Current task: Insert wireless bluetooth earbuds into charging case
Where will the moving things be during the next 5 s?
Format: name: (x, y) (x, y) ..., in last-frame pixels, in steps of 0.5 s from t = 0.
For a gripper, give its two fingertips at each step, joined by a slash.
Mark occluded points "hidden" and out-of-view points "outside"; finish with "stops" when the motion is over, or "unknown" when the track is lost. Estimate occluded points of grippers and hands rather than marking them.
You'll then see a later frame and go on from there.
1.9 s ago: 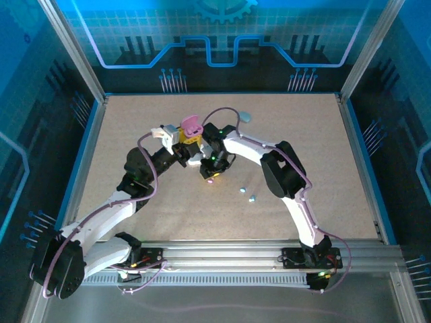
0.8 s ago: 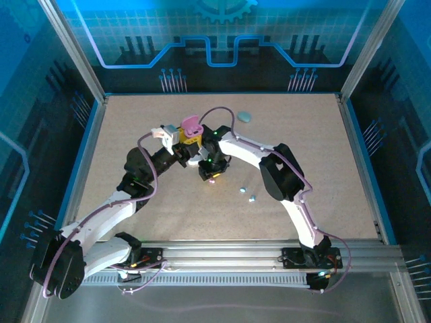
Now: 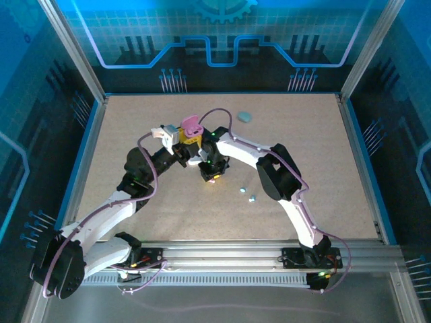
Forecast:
pink charging case: (192, 127) (196, 129) (199, 132) (209, 137) (220, 144) (228, 148) stops
pink earbud: (213, 180) (222, 172) (231, 164) (241, 154) (242, 154) (241, 153) (235, 153) (234, 153) stops
robot's left gripper: (192, 128)/(199, 134) (192, 128)/(199, 134) (196, 131)/(203, 137) (210, 139)/(215, 145) (225, 147)/(228, 155) (229, 149)/(232, 158) stops
robot's right gripper: (206, 180)/(211, 178) (208, 180)/(211, 179) (223, 164)/(226, 165) (238, 148)/(240, 149) (242, 148)/(244, 148) (237, 147)/(239, 147) (232, 146)/(234, 146) (231, 147)/(233, 147) stops

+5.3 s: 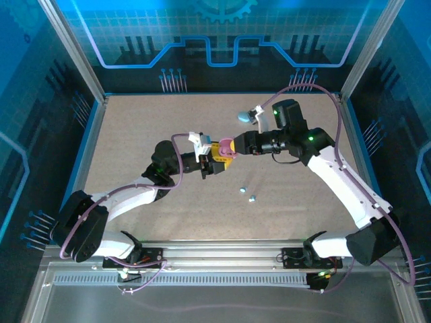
pink charging case: (228, 148) (228, 149) (229, 150) (229, 151) (229, 152) (230, 151) (233, 149) (235, 147) (233, 150) (228, 156) (213, 161)
robot's left gripper: (230, 149)/(232, 157) (230, 149)/(233, 158) (230, 150)/(233, 159) (230, 151)/(233, 160) (231, 150)/(233, 159) (231, 149)/(233, 158) (230, 147)/(233, 156) (227, 143)/(233, 158) (217, 136)/(230, 158) (201, 129)/(220, 144) (192, 129)/(212, 140)
robot's right gripper: (230, 144)/(236, 144) (235, 141)/(241, 141) (237, 132)/(244, 133) (232, 135)/(239, 137) (233, 146)/(239, 148) (229, 148)/(233, 152) (230, 148)/(231, 151) (231, 148)/(232, 151) (245, 138)/(247, 141) (229, 151)/(232, 154) (214, 157)/(218, 159)

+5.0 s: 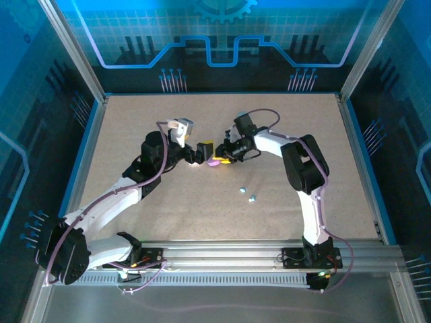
robot's right gripper: (214, 157)/(218, 159) (210, 156)/(216, 160) (210, 157)/(219, 161) (217, 151)/(227, 154) (234, 114)/(244, 117) (236, 111)/(249, 113) (236, 110)/(249, 111) (233, 112)/(244, 113) (231, 120)/(242, 119) (231, 124)/(239, 120) (227, 126)/(233, 123)

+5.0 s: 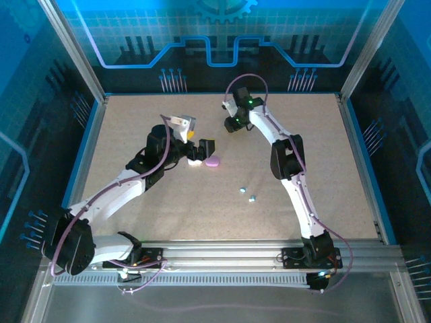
light blue charging case: hidden (240, 131) (241, 139) (243, 146) (243, 147) (243, 147) (243, 147) (243, 145) (244, 145) (240, 148) (236, 151)
robot's left gripper: (193, 131)/(214, 140) (187, 128)/(206, 132) (209, 128)/(220, 133) (227, 138)/(236, 144) (235, 141)/(241, 145) (239, 143)/(242, 145) (239, 142)/(242, 144) (240, 140)/(243, 141) (240, 140)/(243, 141) (240, 140)/(243, 142) (232, 145)/(235, 157)
robot's right gripper: (228, 126)/(234, 123) (234, 132)/(241, 129) (238, 150)/(244, 142) (238, 150)/(244, 141) (237, 150)/(242, 141) (236, 150)/(242, 141) (242, 158)/(252, 142) (242, 151)/(250, 138) (241, 150)/(248, 138) (241, 149)/(247, 140) (237, 156)/(238, 148)

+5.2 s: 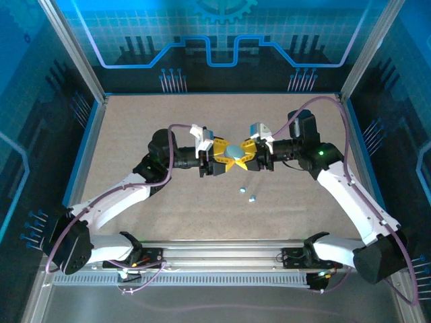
robot's left gripper: (233, 147)/(235, 159) (234, 151)/(235, 161) (235, 151)/(235, 164) (235, 152)/(235, 165) (235, 153)/(236, 165) (235, 154)/(235, 164) (234, 156)/(235, 164) (234, 155)/(234, 163) (235, 157)/(235, 165) (235, 157)/(235, 166) (236, 154)/(236, 169)
robot's right gripper: (237, 159)/(237, 150) (237, 161)/(237, 153) (237, 161)/(237, 153) (237, 162)/(237, 154) (236, 162)/(236, 154) (235, 162)/(236, 154) (236, 163)/(236, 151) (238, 157)/(239, 146) (240, 148)/(242, 140) (237, 148)/(237, 145) (236, 150)/(237, 148)

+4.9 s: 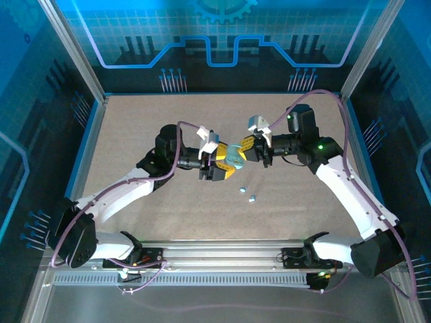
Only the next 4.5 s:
light blue charging case: (234, 157) (234, 156) (234, 156) (233, 155) (231, 153) (227, 150) (223, 146) stops
robot's left gripper: (236, 154)/(236, 169) (237, 154)/(238, 169) (237, 158)/(238, 167) (237, 157)/(238, 166) (235, 155)/(236, 164) (228, 148)/(232, 157) (224, 145)/(228, 153) stops
robot's right gripper: (237, 149)/(237, 147) (235, 149)/(236, 147) (236, 148)/(237, 146) (235, 149)/(237, 143) (238, 144)/(246, 130) (268, 148)/(279, 148) (255, 181)/(262, 183) (239, 180)/(247, 181) (233, 181)/(241, 180) (235, 187)/(243, 186)

